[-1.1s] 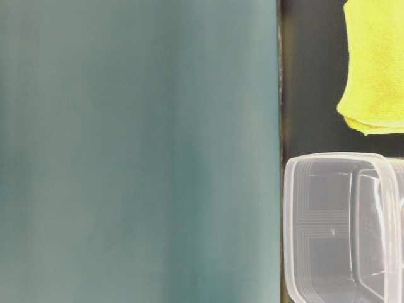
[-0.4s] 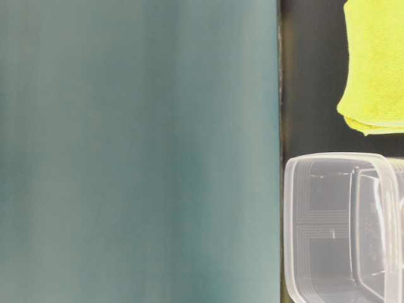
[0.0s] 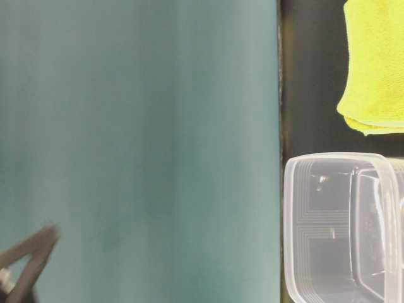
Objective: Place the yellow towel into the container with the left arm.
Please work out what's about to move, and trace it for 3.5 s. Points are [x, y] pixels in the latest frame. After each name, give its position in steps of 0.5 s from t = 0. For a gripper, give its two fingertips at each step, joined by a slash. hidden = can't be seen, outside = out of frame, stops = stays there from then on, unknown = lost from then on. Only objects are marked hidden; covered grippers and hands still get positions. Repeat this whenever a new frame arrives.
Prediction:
yellow towel: [376, 67] [376, 67] [376, 67] [379, 67] [381, 66] [305, 96] [172, 146] [262, 219]
black robot gripper: [53, 227]/[56, 232] [156, 117]/[158, 123] [255, 57]/[256, 63] [316, 50]/[317, 60] [377, 43]/[378, 57] [311, 82]/[311, 94] [150, 155]/[150, 161] [241, 234]/[241, 241]

